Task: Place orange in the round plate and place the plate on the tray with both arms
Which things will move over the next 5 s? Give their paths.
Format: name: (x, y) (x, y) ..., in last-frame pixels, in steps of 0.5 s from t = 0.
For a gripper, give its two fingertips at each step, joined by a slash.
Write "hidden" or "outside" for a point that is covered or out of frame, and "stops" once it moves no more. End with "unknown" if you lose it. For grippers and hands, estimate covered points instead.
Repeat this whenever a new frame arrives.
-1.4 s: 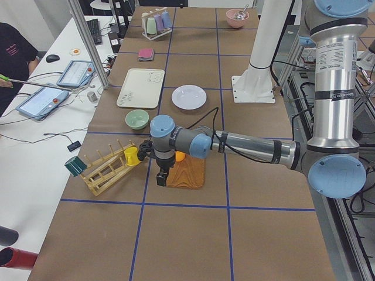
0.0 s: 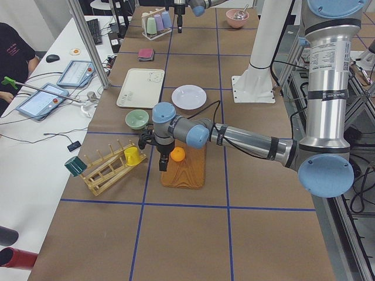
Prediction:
orange: (178, 154) (178, 154) (178, 154) (178, 154) (178, 154) (178, 153) (179, 152) (180, 138) (183, 112) (187, 98) (192, 93)
left gripper: (163, 171)/(165, 165) (167, 166)/(169, 159) (171, 160)/(173, 153) (173, 160)/(174, 152) (174, 162)/(175, 153) (175, 161)/(176, 152) (176, 160)/(177, 150) (177, 146)/(178, 136) (180, 119)/(182, 110) (186, 105)/(186, 95) (191, 100)/(190, 90)
right gripper: (179, 33)/(180, 30) (182, 42)/(183, 39) (185, 52)/(185, 48) (186, 55)/(187, 51) (187, 55)/(187, 52) (187, 56)/(187, 52) (187, 56)/(187, 52) (186, 57)/(186, 54) (184, 60)/(185, 57) (186, 65)/(187, 62) (189, 71)/(190, 67)

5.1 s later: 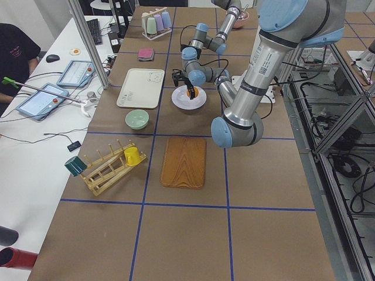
orange: (193, 93) (193, 94) (193, 96) (192, 98) (191, 101) (190, 104) (173, 96) (151, 86) (140, 83) stops
white round plate: (189, 97) (189, 97) (189, 97) (188, 98) (188, 99) (187, 100) (173, 93) (154, 84) (145, 80) stops
left gripper: (192, 99)/(191, 90) (188, 98)/(187, 89) (184, 96)/(183, 89) (180, 97)/(179, 90) (176, 98)/(176, 91) (172, 99)/(173, 92) (169, 103)/(170, 96) (166, 108)/(167, 102) (163, 113)/(164, 107) stops
right gripper: (190, 71)/(190, 68) (190, 76)/(191, 73) (190, 81)/(191, 78) (190, 83)/(191, 80) (190, 85)/(190, 82) (190, 86)/(190, 83) (180, 80)/(180, 77) (166, 72)/(165, 70) (158, 70)/(157, 67) (161, 66)/(161, 63) (164, 62)/(164, 59)

